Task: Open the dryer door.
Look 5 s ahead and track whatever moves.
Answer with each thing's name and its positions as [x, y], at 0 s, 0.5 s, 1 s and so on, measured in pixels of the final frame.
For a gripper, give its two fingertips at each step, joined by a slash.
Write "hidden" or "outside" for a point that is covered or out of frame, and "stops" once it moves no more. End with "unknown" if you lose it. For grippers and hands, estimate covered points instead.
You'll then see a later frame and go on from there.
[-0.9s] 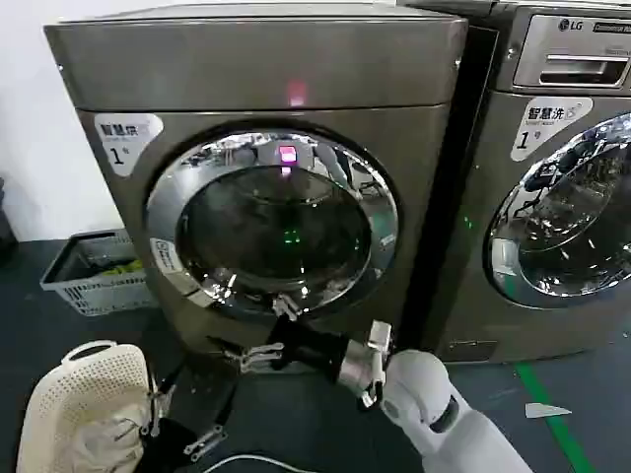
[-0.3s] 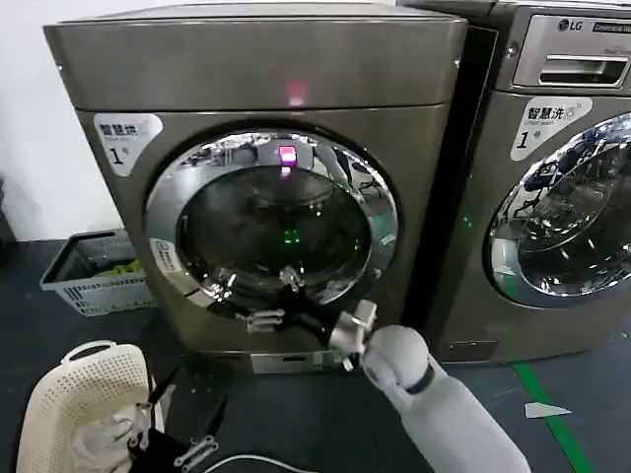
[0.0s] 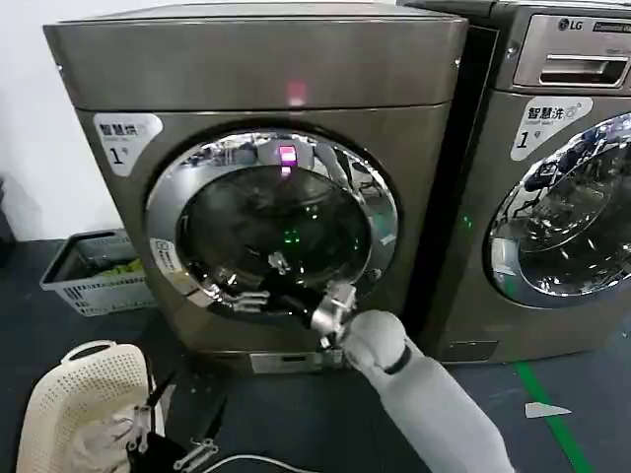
round glass dryer door: [271, 225] [271, 225] [271, 225] [271, 225] [268, 227] [260, 238] [253, 259] [266, 292] [282, 315] [294, 328] [324, 336]
left gripper: [176, 370]/[226, 396] [174, 371]/[223, 399] [170, 370]/[221, 397] [164, 370]/[214, 394] [159, 371]/[211, 396] [99, 372]/[157, 390] [25, 367]/[88, 375] [42, 337]/[102, 350] [109, 319]/[164, 342] [200, 313]/[242, 348] [275, 313]/[308, 360]
right gripper: [202, 291]/[245, 249] [183, 273]/[225, 236] [171, 265]/[206, 236] [151, 269]/[184, 239] [142, 284]/[175, 247] [141, 324]/[166, 272] [153, 380]/[164, 310] [205, 430]/[197, 355] [325, 400]/[334, 335] outside outside

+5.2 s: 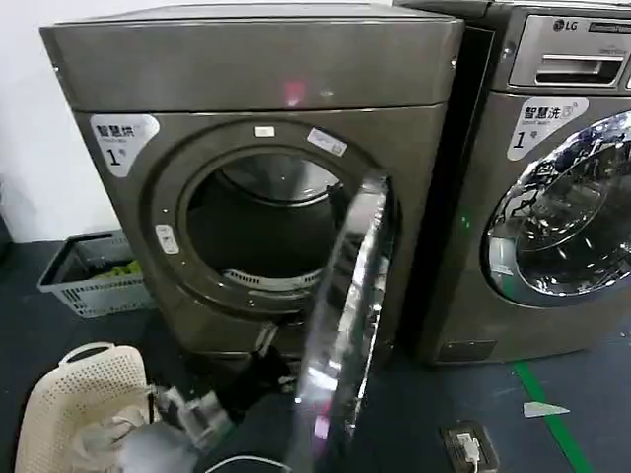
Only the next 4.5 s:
round glass dryer door: [342, 340] [467, 342] [525, 319] [525, 301] [525, 287] stops
left gripper: [299, 313]/[330, 365] [370, 313]/[399, 362] [444, 308]/[471, 357] [445, 309]/[471, 361] [419, 313]/[443, 367] [286, 330]/[299, 378] [187, 389]/[194, 393] [149, 391]/[155, 395] [111, 393]/[116, 398] [89, 394]/[93, 399]

